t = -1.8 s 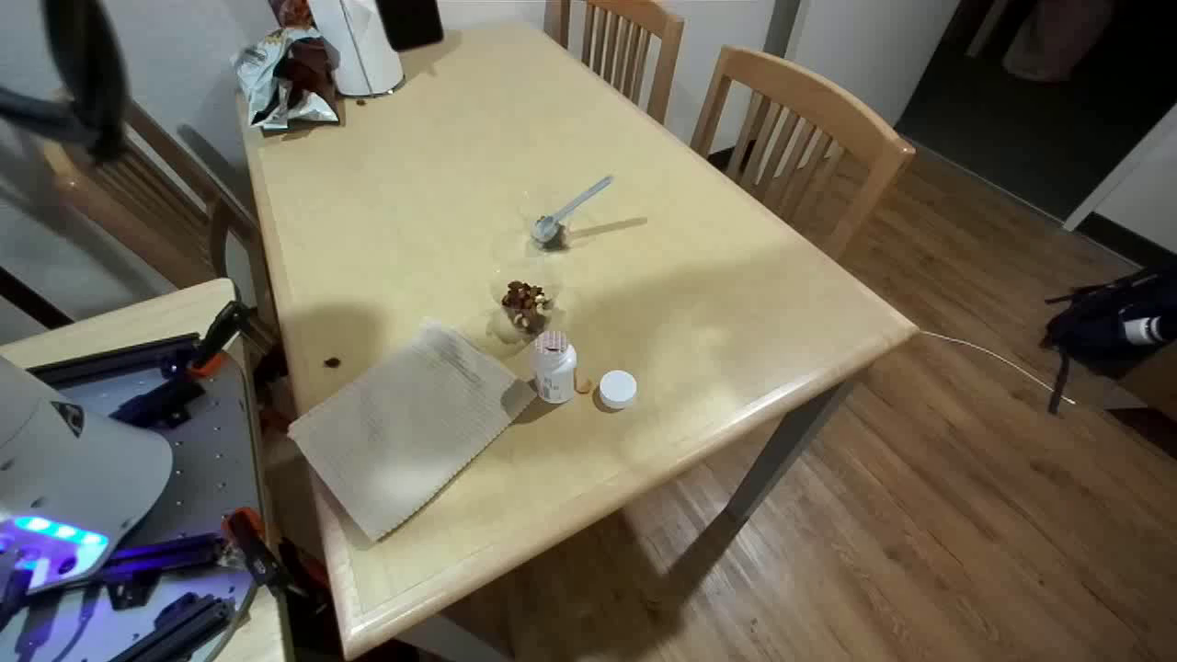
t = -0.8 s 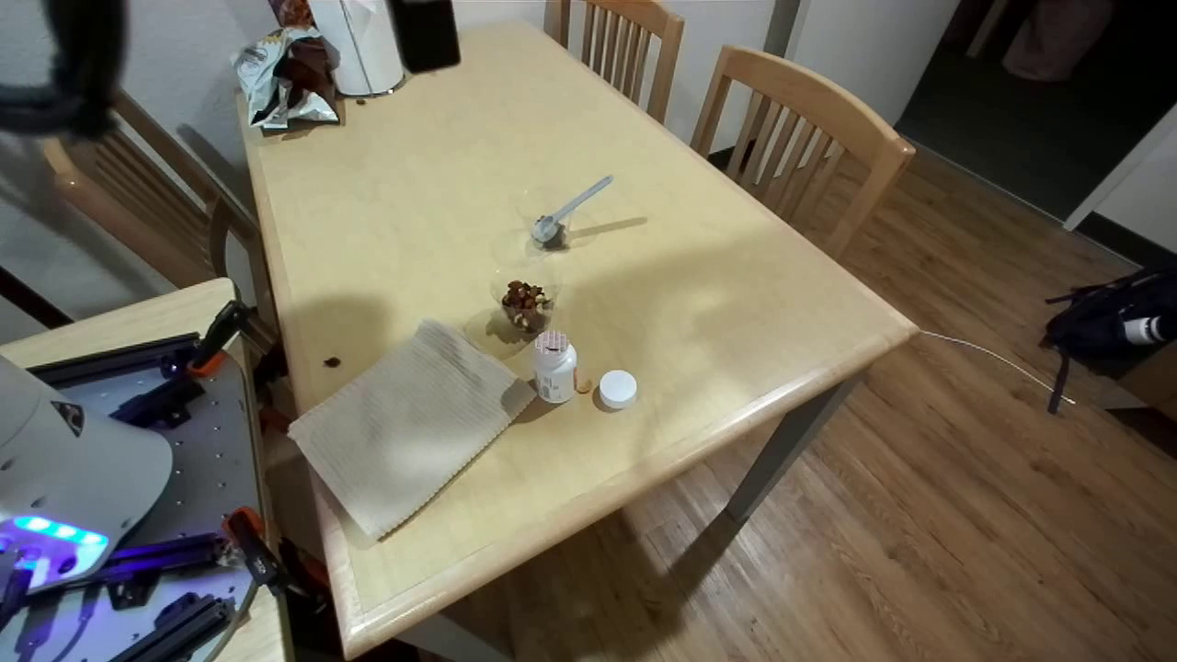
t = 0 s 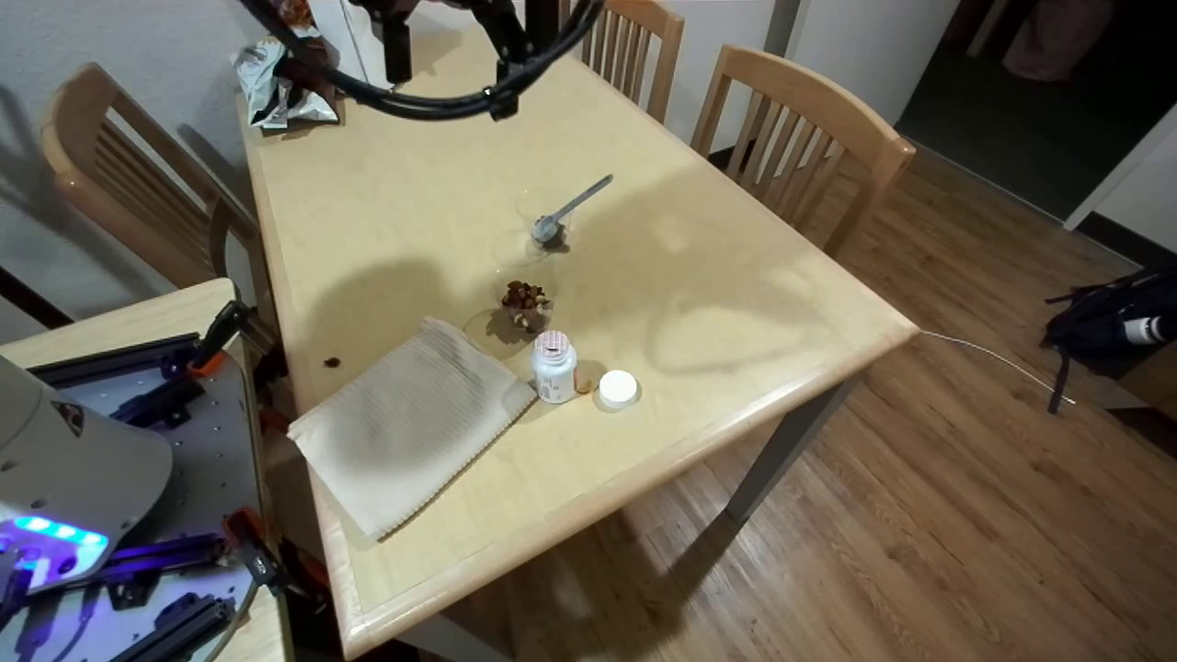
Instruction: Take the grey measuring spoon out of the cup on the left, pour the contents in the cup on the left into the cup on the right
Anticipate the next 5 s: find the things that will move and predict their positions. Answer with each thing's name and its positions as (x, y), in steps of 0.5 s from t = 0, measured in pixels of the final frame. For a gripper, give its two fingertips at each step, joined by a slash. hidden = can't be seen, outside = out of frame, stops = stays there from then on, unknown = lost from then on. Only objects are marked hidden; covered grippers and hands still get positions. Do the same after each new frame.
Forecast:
gripper: (503, 117)/(406, 86) (520, 117)/(420, 95) (490, 123)/(433, 97) (532, 152)/(504, 122) (550, 148)/(530, 116) (562, 147)/(542, 120) (596, 158)/(583, 135) (595, 158)/(600, 127) (581, 191)/(594, 160) (563, 209)/(574, 178) (574, 204)/(574, 173)

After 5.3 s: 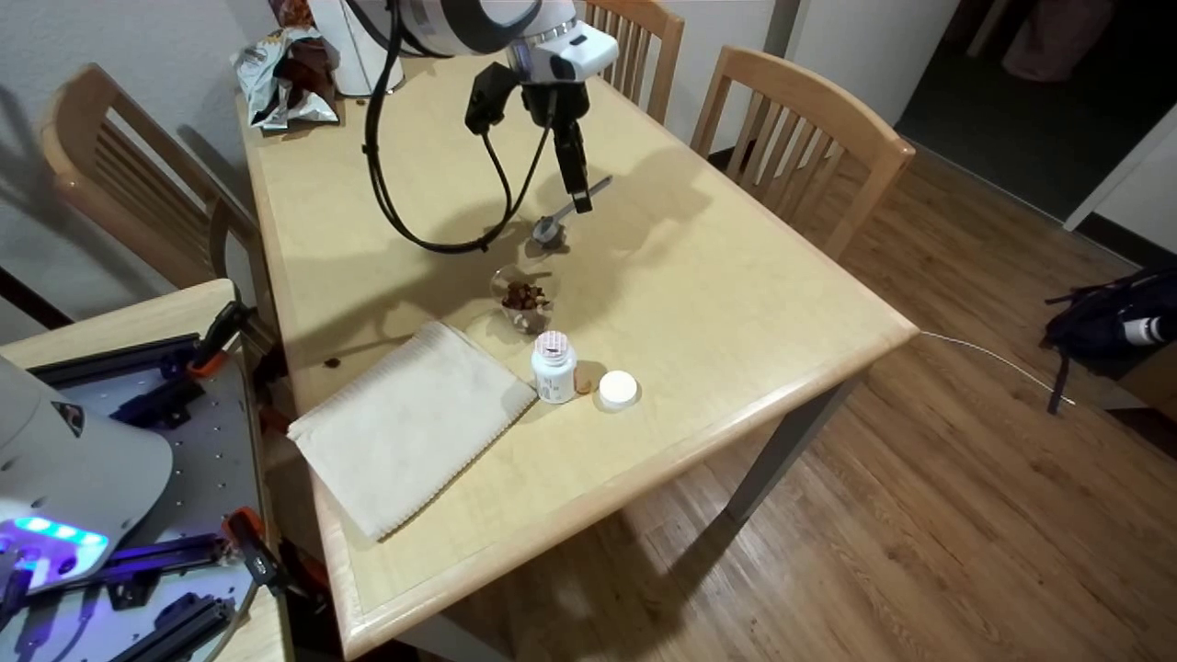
grey measuring spoon: (568, 210) (568, 210) (571, 203) (573, 196) (583, 146) (637, 112) (671, 143) (666, 195) (668, 225) (668, 256) (666, 289)
gripper: (584, 209)/(581, 178) (596, 217)/(591, 195) (593, 211)/(592, 203) (597, 204)/(595, 196) (602, 144)/(600, 136) (663, 98)/(660, 90) (697, 146)/(697, 137) (689, 206)/(694, 196) (676, 237)/(685, 227) (685, 280)/(694, 271) (679, 310)/(690, 301)

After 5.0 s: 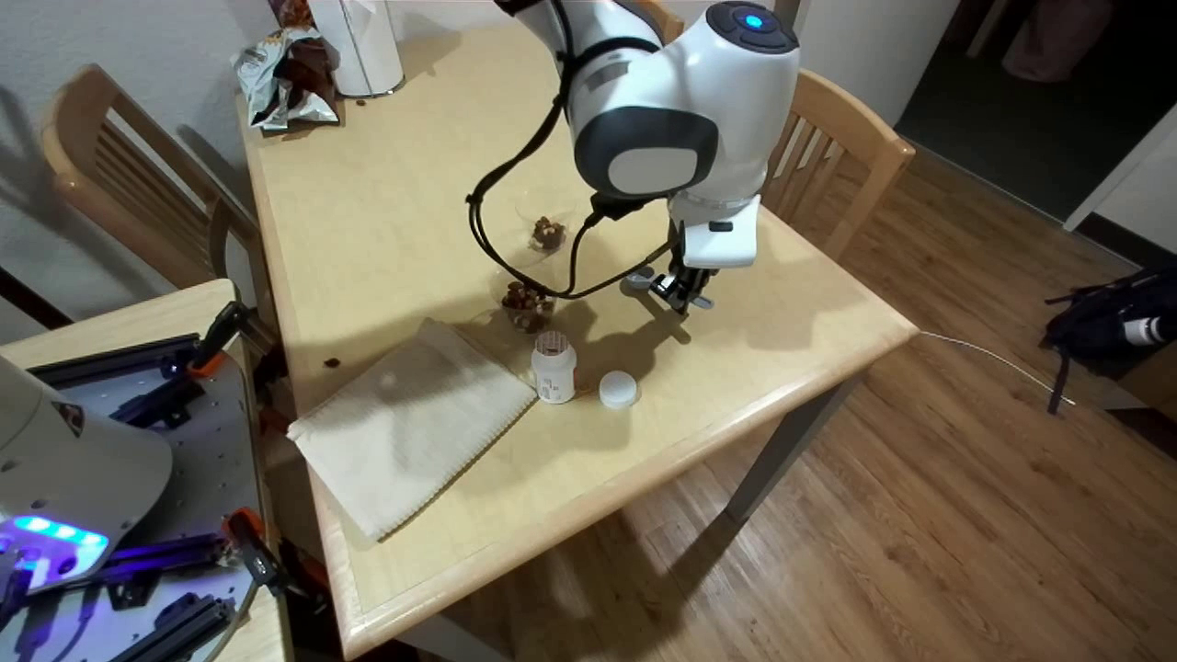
gripper: (679, 310)/(690, 301) (679, 319)/(710, 291) (691, 238)/(713, 194) (655, 169)/(657, 132) (633, 173)/(615, 144) (578, 165)/(571, 137) (537, 167)/(540, 138) (536, 188)/(549, 158) (540, 205)/(555, 174) (557, 197)/(565, 176) (564, 189)/(566, 184)

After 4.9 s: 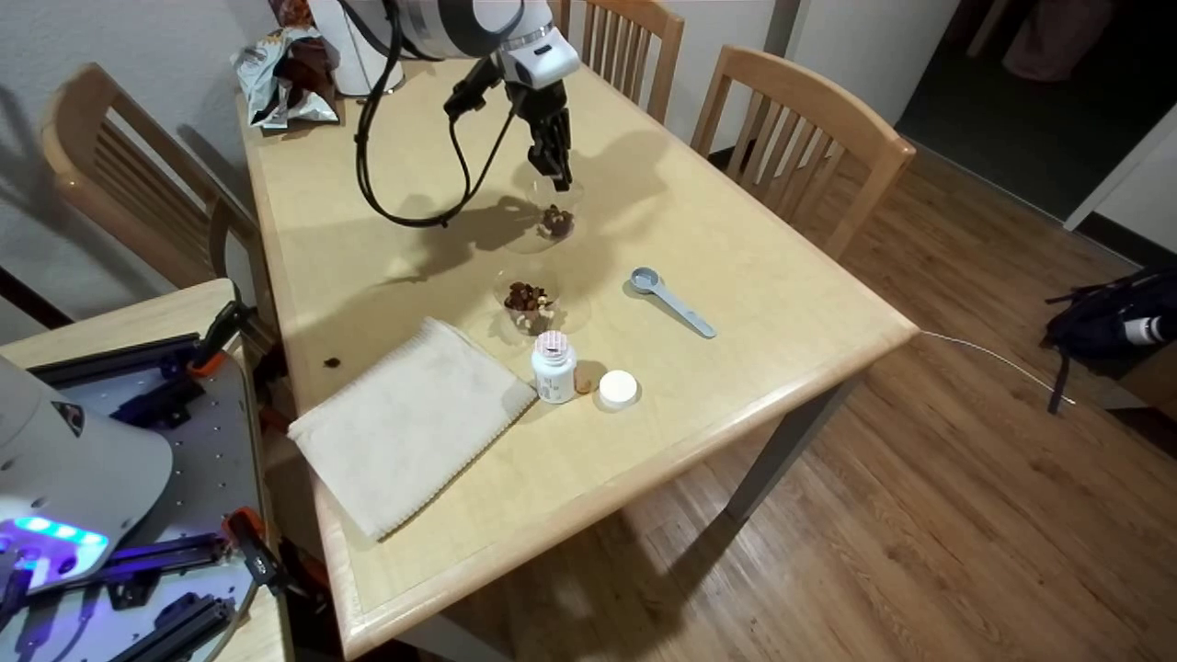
clear plastic cup: (555, 206) (562, 199) (573, 209) (563, 168) (551, 173) (543, 185) (522, 199) (501, 214) (498, 204) (498, 195) (508, 208)
gripper: (563, 190)/(566, 183) (574, 182)/(575, 182) (591, 200)/(591, 199) (581, 145)/(582, 144) (567, 138)/(567, 137) (560, 160)/(561, 160) (535, 175)/(535, 174) (512, 186)/(513, 185) (518, 163)/(518, 162) (509, 170)/(510, 169) (523, 200)/(523, 199)

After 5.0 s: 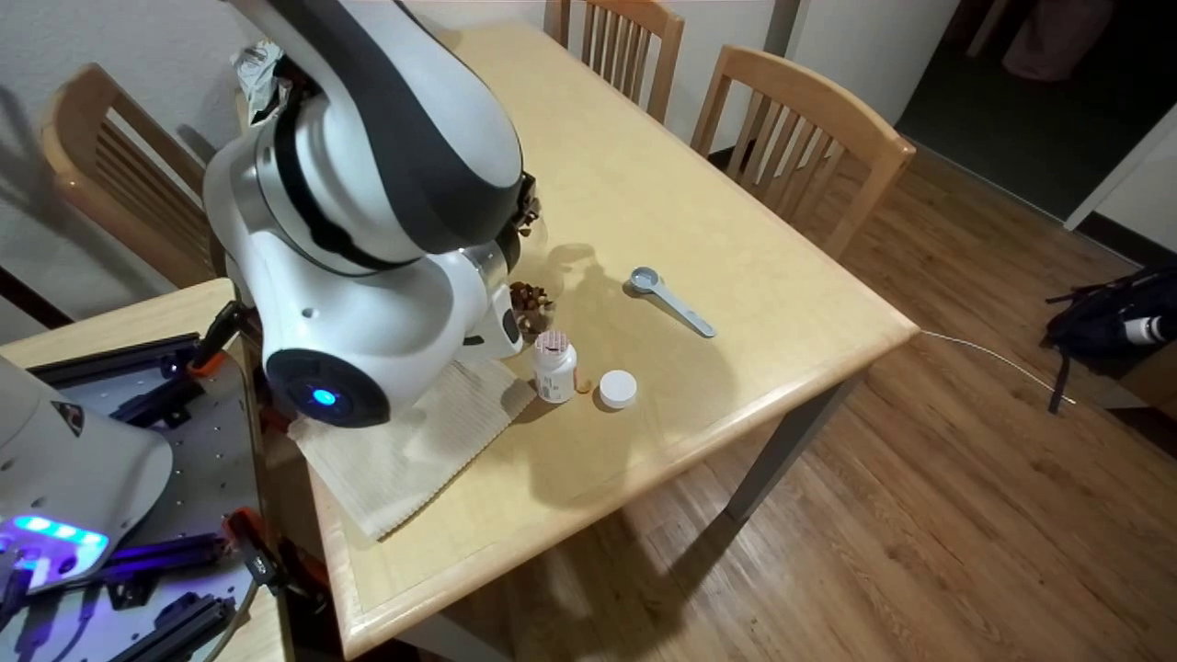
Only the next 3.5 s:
clear plastic cup: (508, 208) (527, 194) (542, 180) (537, 213) (543, 223) (539, 208) (540, 260) (548, 279)
clear plastic cup of trail mix: (526, 298) (526, 298) hidden hidden (526, 298) (526, 298) (525, 307) (517, 335)
gripper: (523, 200)/(523, 199) (537, 187)/(537, 186) (553, 168)/(554, 167) (552, 201)/(552, 200) (563, 218)/(563, 217) (553, 176)/(554, 175) (550, 234)/(550, 233) (550, 262)/(552, 257)

